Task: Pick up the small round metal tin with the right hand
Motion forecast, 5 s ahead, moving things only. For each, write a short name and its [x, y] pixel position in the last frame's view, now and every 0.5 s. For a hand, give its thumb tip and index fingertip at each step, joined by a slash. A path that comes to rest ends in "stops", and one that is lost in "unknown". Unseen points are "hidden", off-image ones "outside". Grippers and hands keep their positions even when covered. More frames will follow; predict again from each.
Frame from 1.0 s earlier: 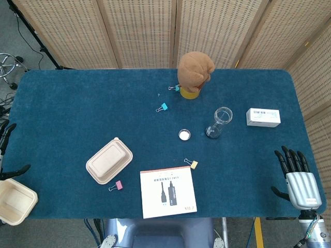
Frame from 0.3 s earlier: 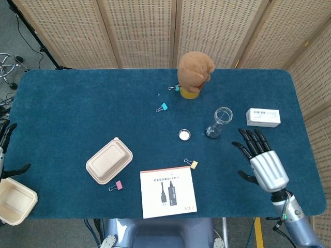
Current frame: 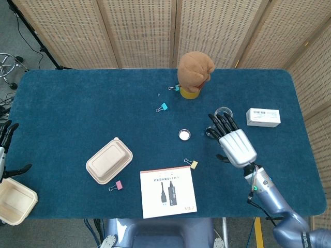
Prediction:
small round metal tin: [185, 135] [185, 135] [185, 135] [185, 135] [185, 135] [185, 135] [185, 135] [184, 135] [182, 122] [209, 100] [229, 107]
right robot hand: [217, 156]/[207, 130] [199, 143]/[191, 123] [194, 140]/[187, 123] [186, 137]/[183, 125] [184, 137]/[182, 127] [185, 136]/[184, 128] [184, 135]/[184, 128] [184, 134]/[183, 127] [183, 121]/[182, 115] [210, 100]/[210, 93] [231, 107]/[231, 100]

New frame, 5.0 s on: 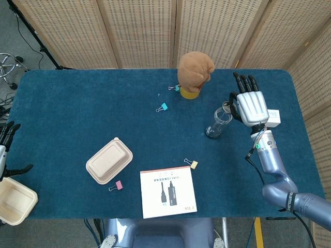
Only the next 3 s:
small round metal tin: [229, 107] [230, 110] [227, 112] [224, 114] stops
right robot hand: [231, 107]/[231, 100] [231, 110]/[231, 102] [229, 112]/[228, 104] [227, 113]/[227, 106] [226, 115]/[225, 107] [228, 115]/[225, 107] [231, 114]/[226, 107]

